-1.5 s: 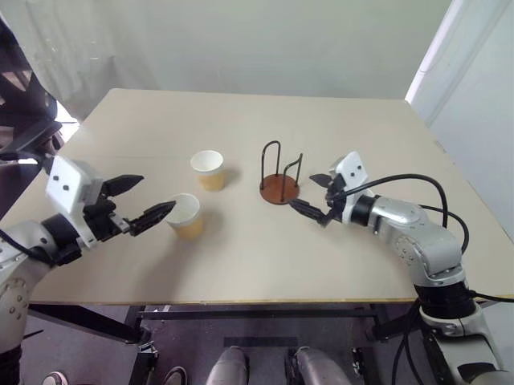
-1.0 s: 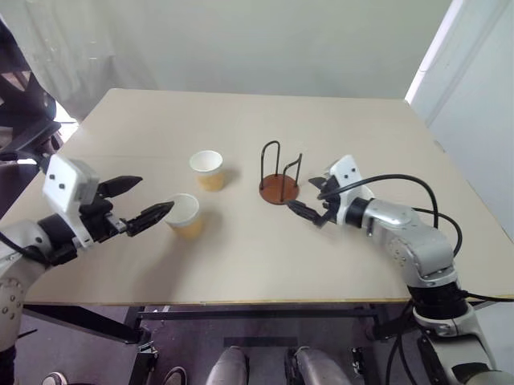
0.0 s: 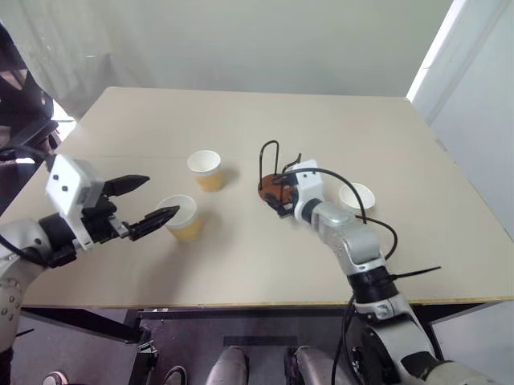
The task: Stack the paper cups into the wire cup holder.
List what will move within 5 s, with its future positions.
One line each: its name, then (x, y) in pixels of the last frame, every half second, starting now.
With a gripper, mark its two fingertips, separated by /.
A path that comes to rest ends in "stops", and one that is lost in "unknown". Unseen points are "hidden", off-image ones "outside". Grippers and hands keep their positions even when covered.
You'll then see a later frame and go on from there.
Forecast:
wire cup holder with wooden base: (280, 176) (275, 193) (270, 209) (266, 228) (265, 234) stops
left gripper: (150, 178)/(180, 207) (154, 177)/(182, 206) (157, 175)/(184, 206) (161, 174)/(186, 205) (164, 173)/(188, 205) (163, 173)/(186, 205) (165, 174)/(183, 209) (188, 169)/(201, 209) (220, 197)/(232, 236) (209, 193)/(226, 235) (199, 196)/(221, 233)
right gripper: (274, 180)/(264, 194) (272, 195)/(265, 205) (270, 209)/(265, 216) (269, 225)/(266, 229) (271, 230)/(266, 241) (290, 226)/(277, 261) (327, 229)/(323, 266) (360, 175)/(353, 215) (357, 182)/(352, 217) (353, 188)/(350, 221) (352, 194)/(352, 229)

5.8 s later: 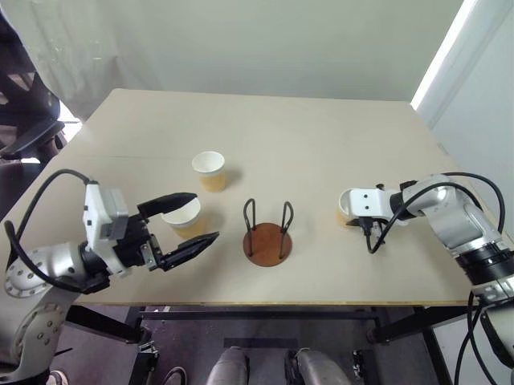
yellow and white paper cup: (355, 207) (329, 201) (299, 195) (269, 189) (265, 201) (270, 200) (268, 218) (267, 229) stops
left gripper: (198, 195)/(219, 233) (198, 198)/(220, 236) (199, 202)/(220, 239) (199, 205)/(221, 242) (201, 207)/(222, 244) (199, 209)/(222, 245) (199, 209)/(222, 245) (190, 200)/(211, 237) (184, 193)/(199, 229) (195, 204)/(204, 236) (193, 205)/(202, 238)
right gripper: (350, 212)/(345, 224) (330, 206)/(323, 219) (304, 199)/(295, 215) (279, 192)/(267, 212) (274, 204)/(264, 223) (276, 204)/(269, 222) (265, 206)/(271, 233) (267, 172)/(276, 208) (288, 113)/(289, 155) (301, 106)/(299, 149) (299, 120)/(300, 164)

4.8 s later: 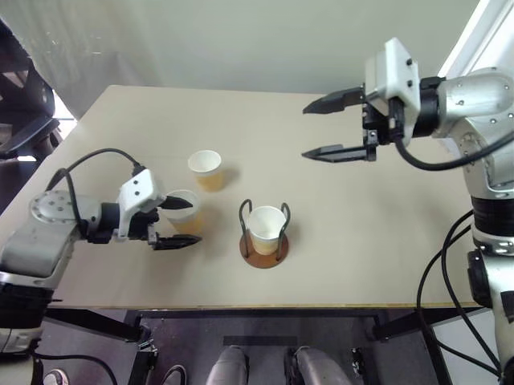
wire cup holder with wooden base: (263, 237) (266, 235) (267, 235) (269, 235) (271, 235) (275, 235) (278, 235) (284, 235) stops
yellow and white paper cup: (264, 231) (267, 229) (269, 229) (271, 229) (273, 229) (277, 229) (281, 229) (286, 229) stops
yellow and white paper cup: (182, 213) (186, 212) (190, 203) (196, 192) (217, 173) (253, 180) (284, 188) (288, 196) (289, 198) (288, 207) (288, 222)
yellow and white paper cup: (205, 171) (208, 170) (210, 170) (213, 169) (215, 169) (219, 169) (223, 169) (227, 169) stops
left gripper: (194, 205)/(202, 238) (193, 205)/(202, 237) (196, 201)/(206, 225) (199, 191)/(209, 208) (215, 172)/(227, 187) (251, 179)/(260, 195) (280, 186)/(287, 204) (284, 194)/(289, 212) (285, 196)/(290, 214) (288, 197)/(286, 218) (284, 183)/(273, 208)
right gripper: (302, 111)/(301, 155) (296, 134)/(299, 178) (304, 144)/(307, 187) (315, 155)/(317, 197) (330, 164)/(330, 206) (341, 160)/(336, 203) (349, 157)/(339, 202) (350, 160)/(339, 203) (352, 160)/(341, 205) (350, 158)/(337, 201) (345, 157)/(333, 200)

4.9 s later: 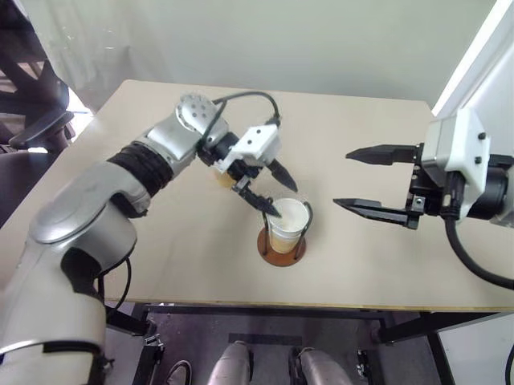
wire cup holder with wooden base: (284, 235) (284, 235) (284, 235) (288, 232) (291, 232) (294, 232) (295, 232) (295, 232) (295, 232) (297, 234) (299, 235)
yellow and white paper cup: (286, 229) (286, 229) (286, 229) (289, 226) (292, 226) (295, 226) (296, 226) (296, 226) (296, 226) (299, 228) (301, 229)
yellow and white paper cup: (288, 222) (288, 222) (288, 222) (291, 220) (294, 220) (297, 220) (298, 220) (298, 220) (298, 220) (301, 222) (304, 224)
yellow and white paper cup: (227, 169) (227, 169) (227, 169) (229, 168) (239, 151) (250, 134) (283, 123) (309, 152) (321, 177) (315, 184) (309, 194)
left gripper: (297, 192)/(282, 217) (233, 149)/(235, 172) (232, 154)/(239, 175) (236, 164)/(243, 184) (244, 148)/(252, 165) (252, 132)/(261, 146) (282, 119)/(293, 135) (306, 147)/(315, 164) (318, 170)/(324, 189) (313, 177)/(318, 196) (307, 185)/(312, 205)
right gripper: (345, 156)/(333, 200) (345, 158)/(333, 201) (345, 157)/(335, 200) (343, 160)/(333, 204) (355, 162)/(344, 204) (367, 164)/(355, 205) (400, 170)/(381, 207) (414, 175)/(389, 210) (423, 181)/(394, 215) (427, 201)/(398, 234) (429, 218)/(400, 250)

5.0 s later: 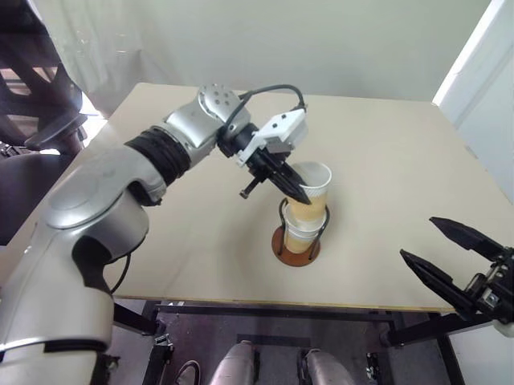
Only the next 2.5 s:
yellow and white paper cup: (301, 229) (301, 229) (301, 229) (301, 229) (298, 229) (291, 226)
yellow and white paper cup: (304, 224) (304, 224) (304, 224) (304, 224) (300, 224) (292, 221)
yellow and white paper cup: (309, 194) (310, 197) (307, 214) (303, 217) (301, 217) (294, 214)
left gripper: (307, 185)/(312, 205) (308, 188)/(312, 207) (316, 197)/(304, 217) (326, 145)/(312, 178) (218, 133)/(228, 156) (154, 163)/(180, 172)
right gripper: (429, 218)/(400, 250) (426, 219)/(397, 249) (426, 215)/(398, 245) (411, 205)/(385, 238) (415, 178)/(389, 200) (414, 156)/(387, 169)

